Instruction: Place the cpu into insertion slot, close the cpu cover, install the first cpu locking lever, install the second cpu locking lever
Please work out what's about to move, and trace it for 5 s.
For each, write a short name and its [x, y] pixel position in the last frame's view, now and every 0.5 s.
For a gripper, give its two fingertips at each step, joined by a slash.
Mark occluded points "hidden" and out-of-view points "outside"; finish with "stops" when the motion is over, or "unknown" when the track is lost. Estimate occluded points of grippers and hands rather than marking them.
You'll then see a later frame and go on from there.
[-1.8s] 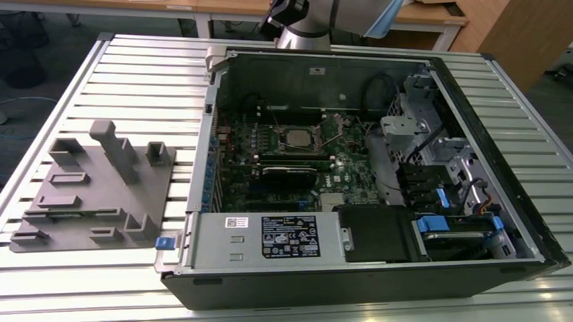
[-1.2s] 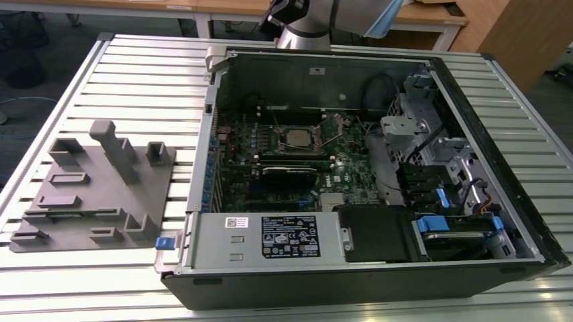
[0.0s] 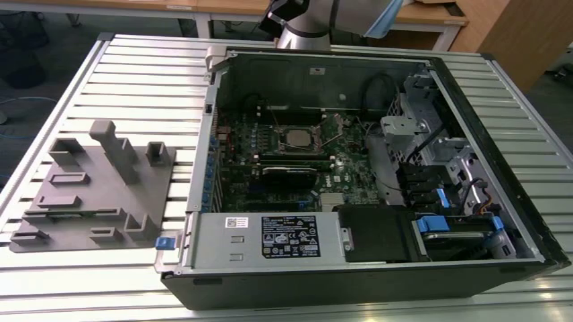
gripper: [268, 45]/[268, 44] [268, 43]/[268, 43] [268, 42]/[268, 42] [268, 41]/[268, 41] [268, 40]/[268, 40] [268, 39]/[268, 38] [268, 37]/[268, 37] [268, 36]/[268, 36] stops

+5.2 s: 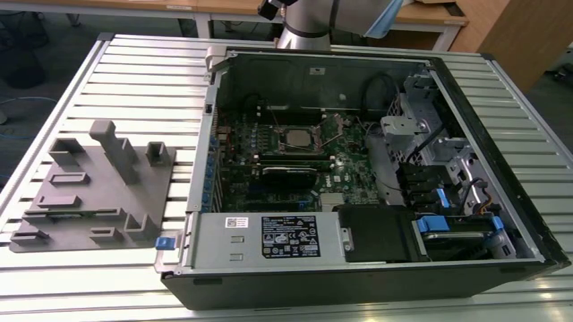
gripper: [268, 32]/[268, 32] [268, 31]/[268, 31] [268, 30]/[268, 30] [268, 29]/[268, 28] [268, 26]/[268, 26] [268, 25]/[268, 25] [268, 24]/[268, 23] [268, 22]/[268, 22] stops

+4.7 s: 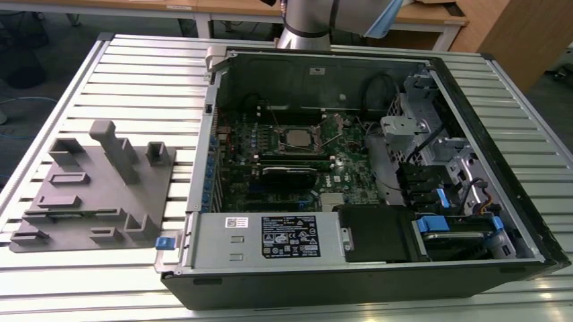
gripper: [268, 19]/[268, 19] [268, 18]/[268, 18] [268, 17]/[268, 17] [268, 16]/[268, 15] [268, 14]/[268, 14] [268, 13]/[268, 13] [268, 11]/[268, 11] [268, 10]/[268, 10] stops

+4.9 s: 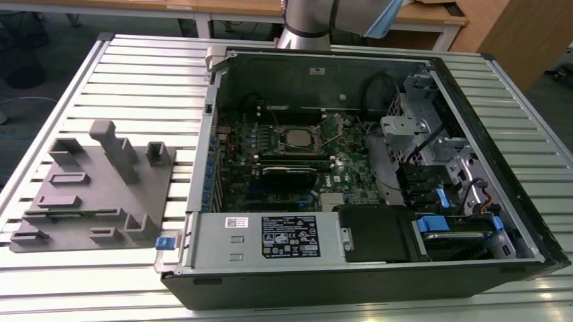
gripper: [268, 6]/[268, 6] [268, 5]/[268, 5] [268, 4]/[268, 3] [268, 2]/[268, 2] [269, 6]/[269, 6] [269, 13]/[269, 13] [269, 20]/[269, 19] [269, 25]/[269, 25] [269, 30]/[269, 30] [269, 31]/[269, 31] [273, 34]/[273, 34]

